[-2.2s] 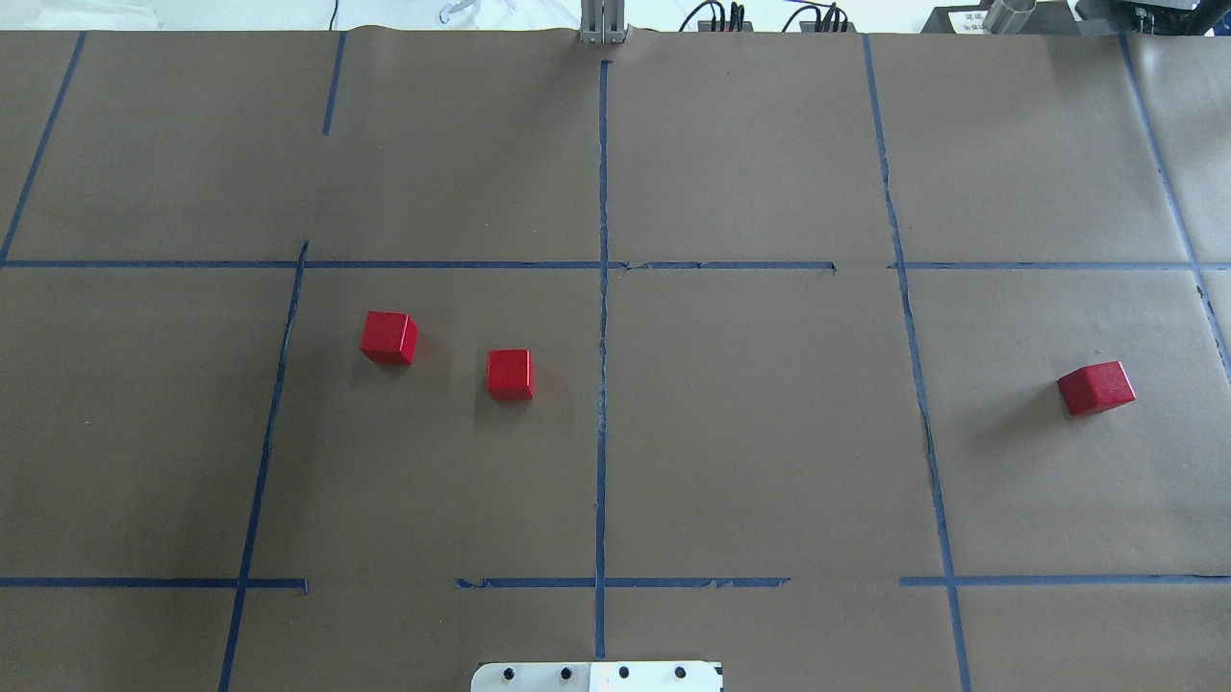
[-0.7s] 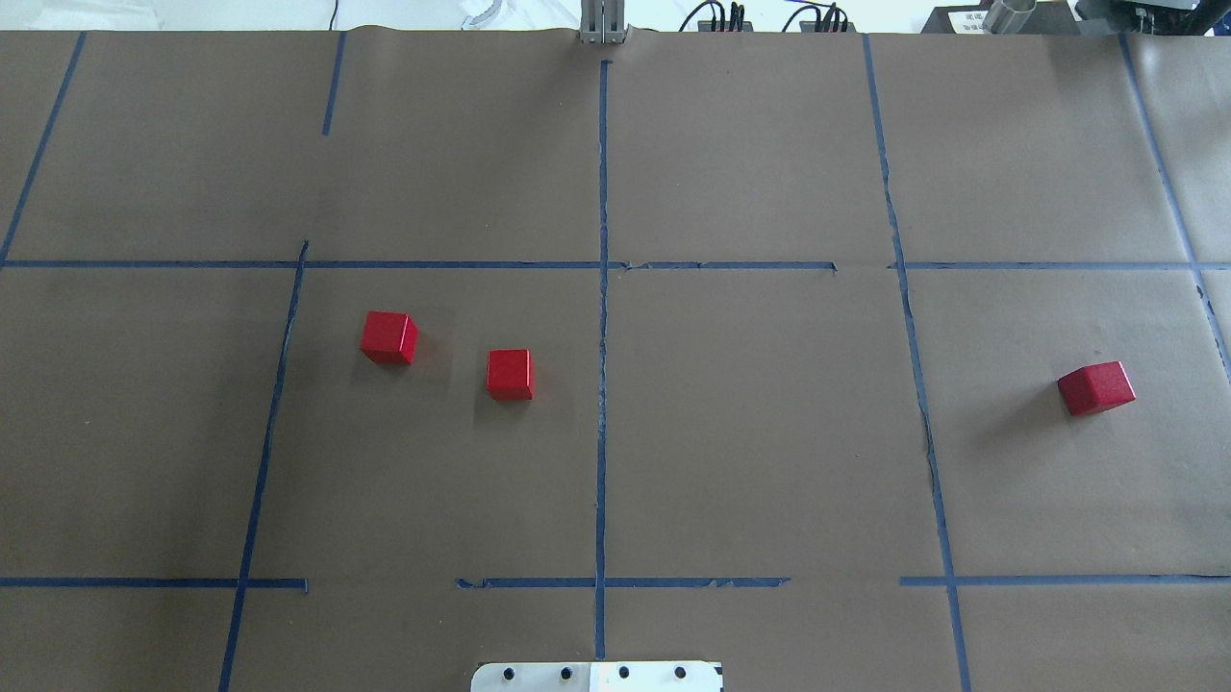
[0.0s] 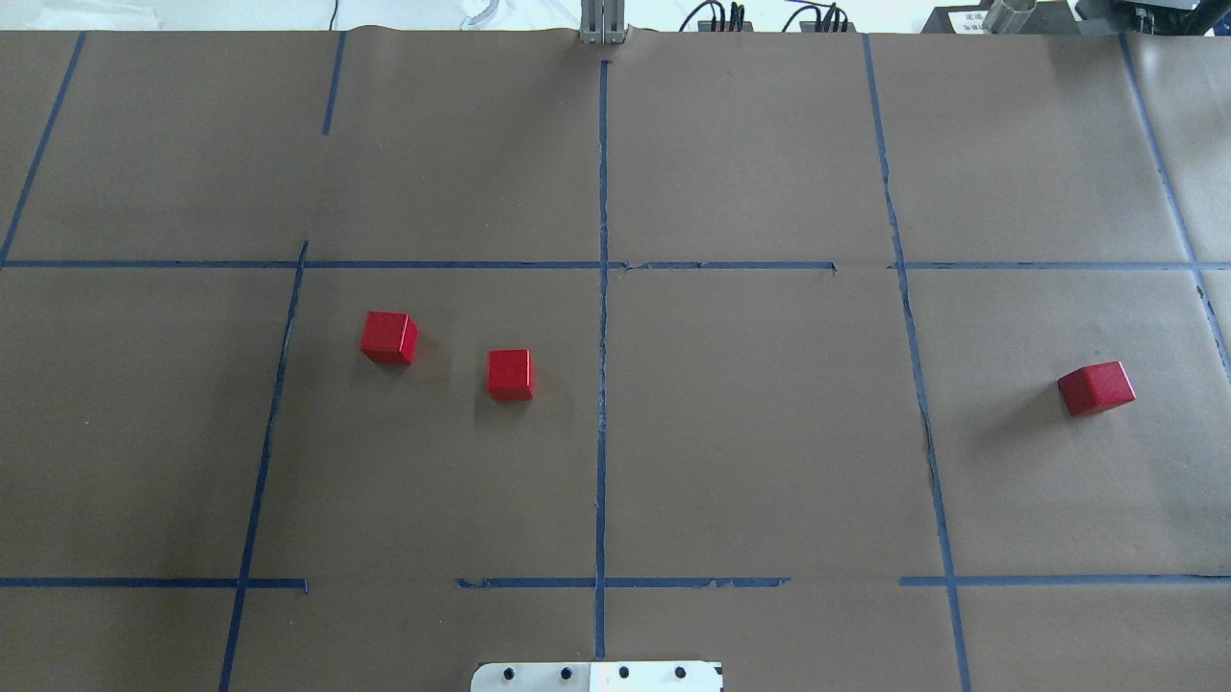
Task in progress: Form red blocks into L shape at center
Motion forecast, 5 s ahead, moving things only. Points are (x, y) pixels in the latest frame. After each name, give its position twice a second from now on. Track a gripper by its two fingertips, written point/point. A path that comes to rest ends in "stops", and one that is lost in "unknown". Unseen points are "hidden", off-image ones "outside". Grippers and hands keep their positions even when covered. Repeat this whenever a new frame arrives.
red cube: (1096, 388) (1096, 388) (1096, 388) (1096, 388) (1096, 388) (1096, 388) (1076, 383) (974, 375) (802, 385) (648, 406) (629, 419)
robot's right gripper: outside (1165, 330)/(1225, 325) (1102, 367)/(1162, 357) (1092, 384)/(1154, 371) (1086, 389)/(1147, 376) (1068, 399)/(1127, 387) (1064, 399)/(1098, 391) (949, 376)/(986, 366) (729, 407)/(771, 400) (612, 416)/(655, 415) (574, 436)/(616, 439)

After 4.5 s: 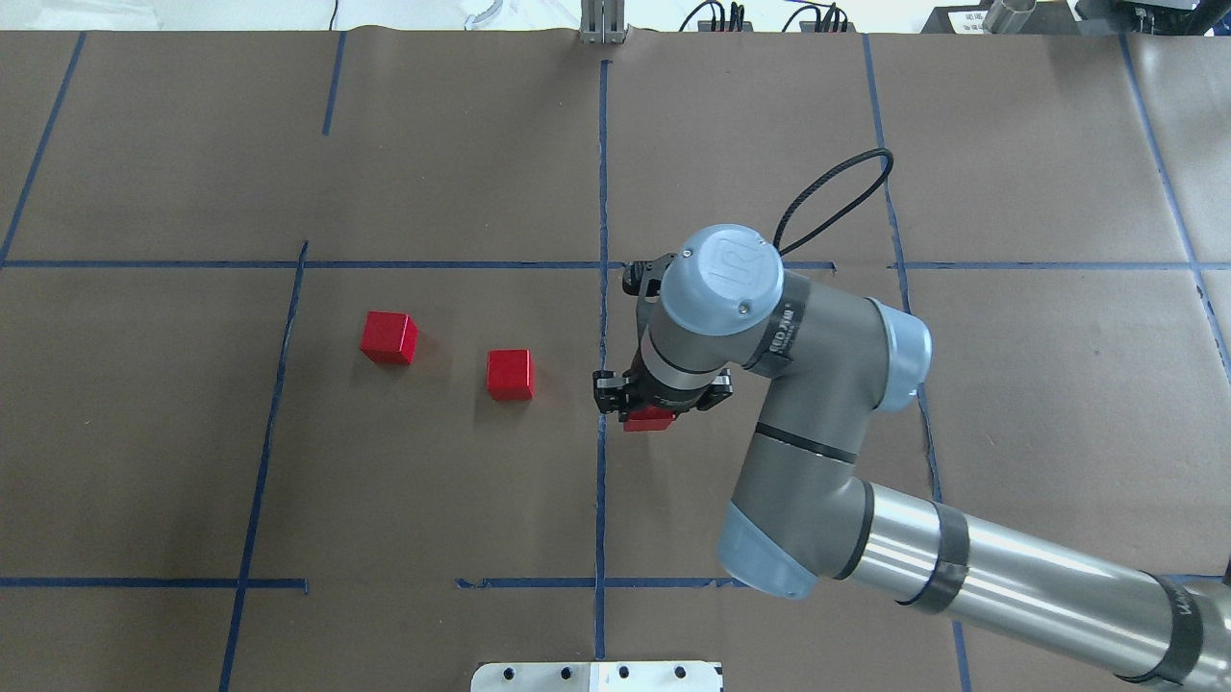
red cube: (648, 406) (629, 419) (609, 432) (598, 440) stops
robot's left gripper: outside outside outside outside outside outside outside (111, 264)/(171, 274) (372, 353)/(441, 355) (462, 394)/(535, 393) (475, 389)/(546, 388)
robot's right gripper: (612, 416)/(655, 415) (574, 436)/(616, 439) (573, 446)/(615, 448) (575, 445)/(617, 448) (579, 445)/(622, 448) (567, 432)/(641, 434) (600, 388)/(678, 390) (662, 371)/(741, 375) (697, 372)/(775, 377) (732, 368)/(810, 374) (771, 375)/(851, 381)

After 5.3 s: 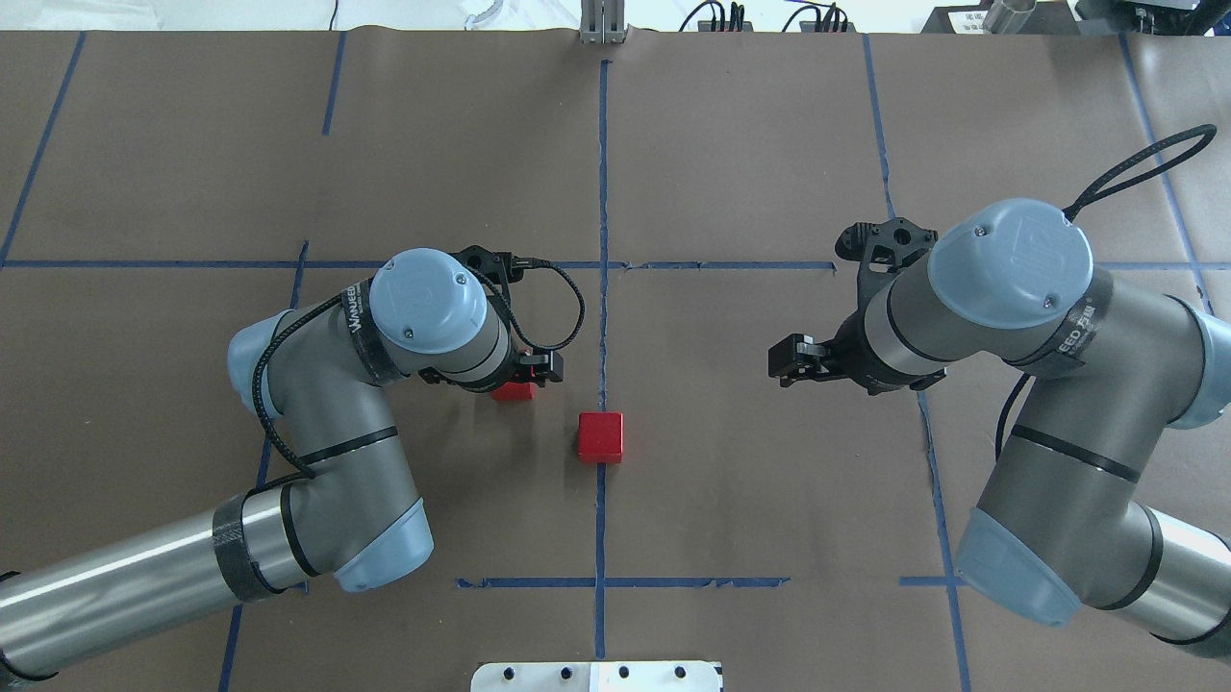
red cube: (510, 375) (510, 375) (510, 373) (544, 361) (568, 364) (583, 383) (591, 388) (596, 396) (597, 399) stops
robot's left gripper: (474, 381)/(545, 380) (479, 371)/(543, 371) (496, 366)/(537, 366) (533, 353)/(575, 353) (558, 360)/(600, 360) (566, 376)/(609, 376) (577, 386)/(620, 385) (581, 394)/(624, 393) (582, 398)/(625, 398) stops

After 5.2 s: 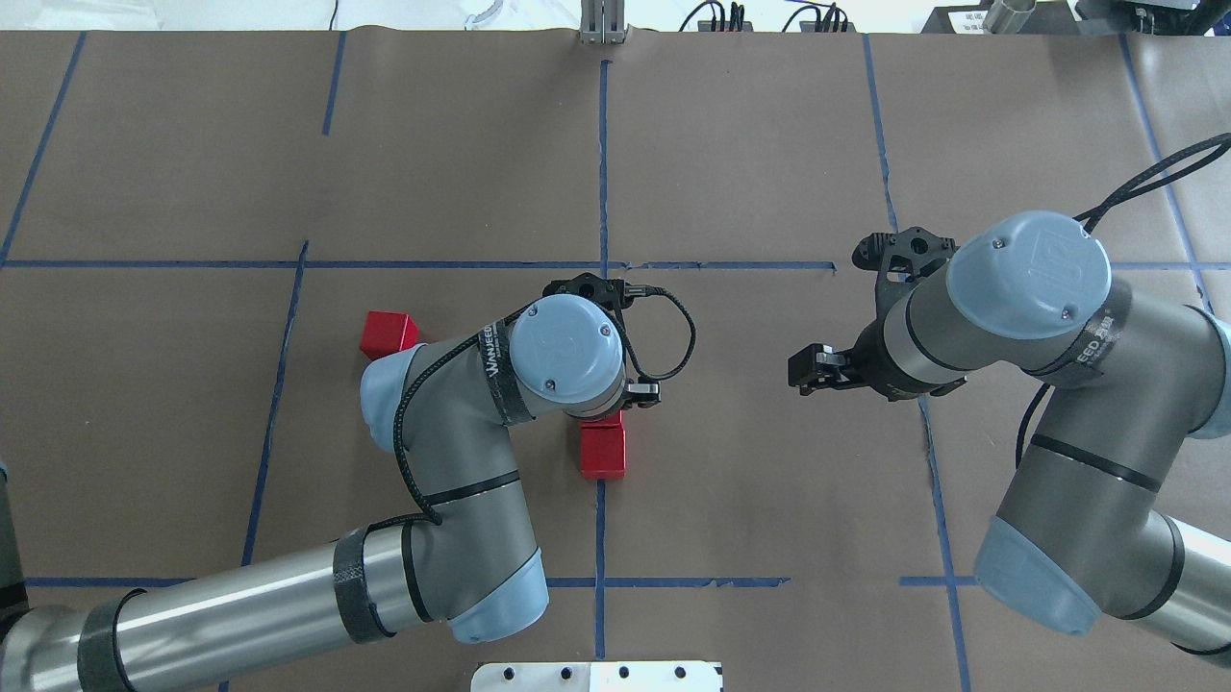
robot's left gripper: (584, 404)/(630, 403) (576, 393)/(650, 393) (529, 327)/(605, 327) (421, 285)/(494, 289) (354, 290)/(426, 292) (353, 308)/(423, 311) (362, 326)/(432, 329) (361, 329)/(430, 333) (363, 331)/(426, 335) (380, 327)/(422, 328) (392, 329)/(432, 310)

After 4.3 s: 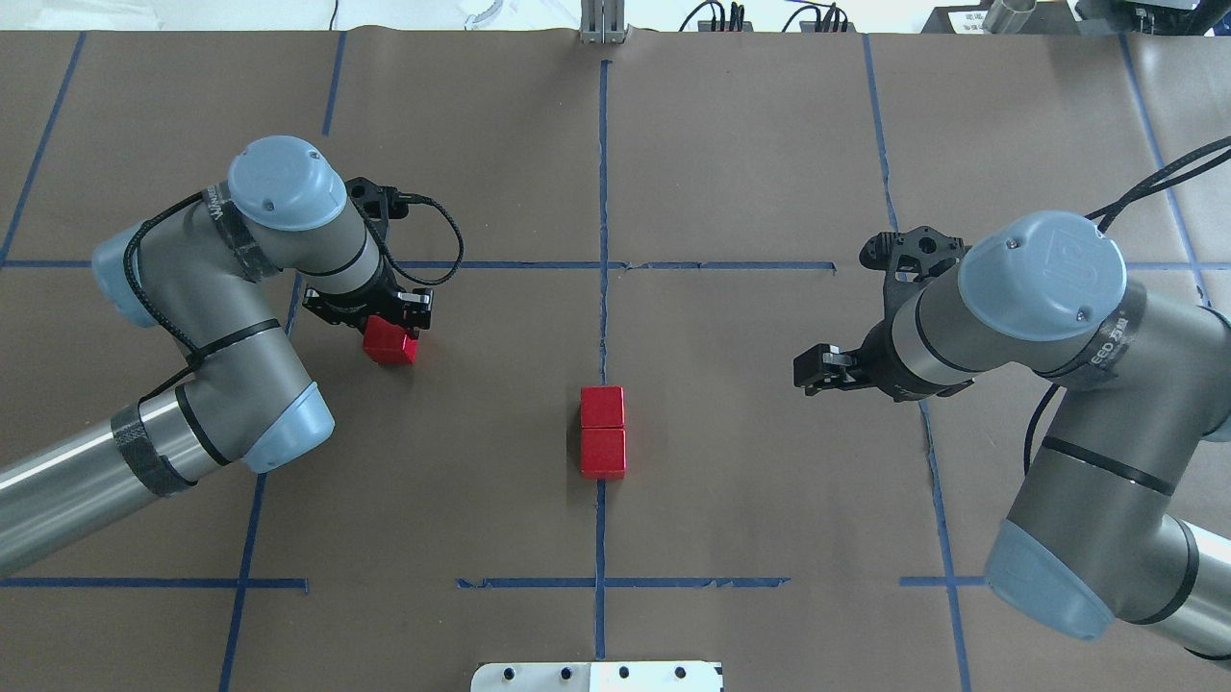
red cube: (390, 340) (405, 342) (419, 344) (446, 362) (481, 388) (513, 408) (541, 415) (553, 413) stops
robot's left gripper: (377, 332)/(419, 334) (386, 322)/(429, 312) (406, 361)/(435, 327) (456, 408)/(468, 366) (493, 430)/(494, 386) (531, 435)/(528, 392) (553, 446)/(550, 403) (557, 443)/(554, 401) (555, 439)/(552, 396) (557, 438)/(554, 396) (561, 448)/(557, 382)

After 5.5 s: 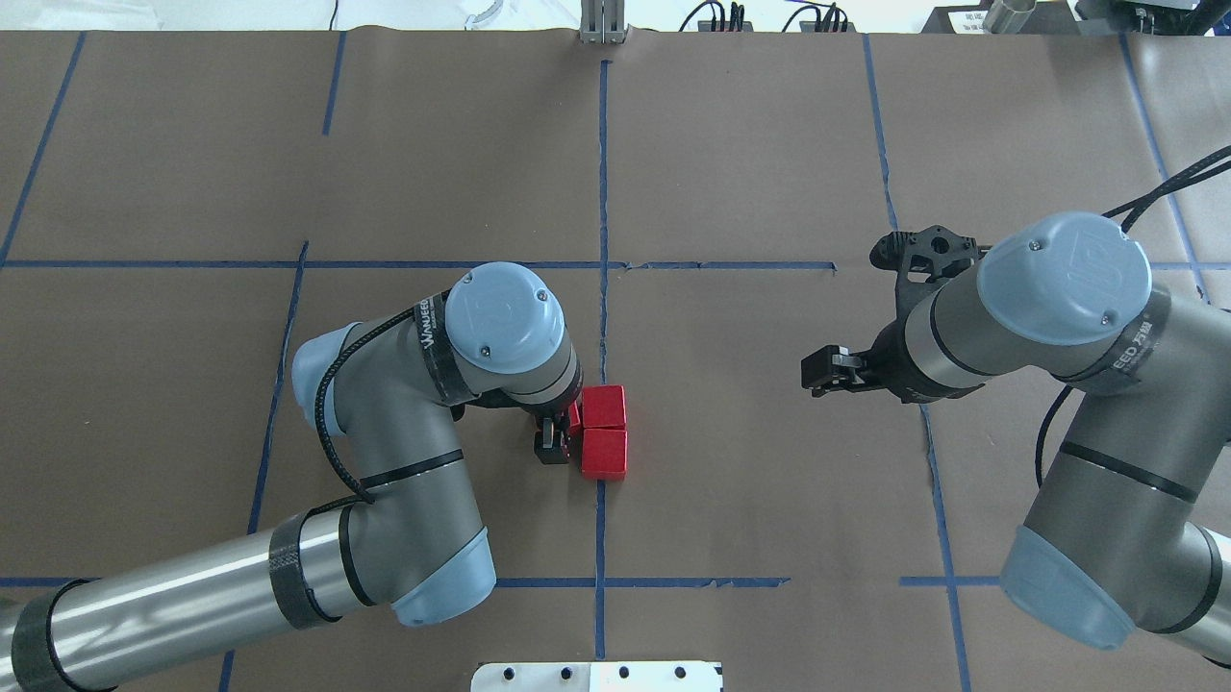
robot's left gripper: (566, 441)/(566, 367) (523, 404)/(542, 326) (378, 351)/(429, 285) (138, 289)/(216, 251) outside outside outside outside outside outside outside
robot's right gripper: (817, 388)/(898, 393) (839, 360)/(921, 368) (931, 295)/(1012, 305) (1086, 260)/(1168, 266) outside outside outside outside outside outside outside

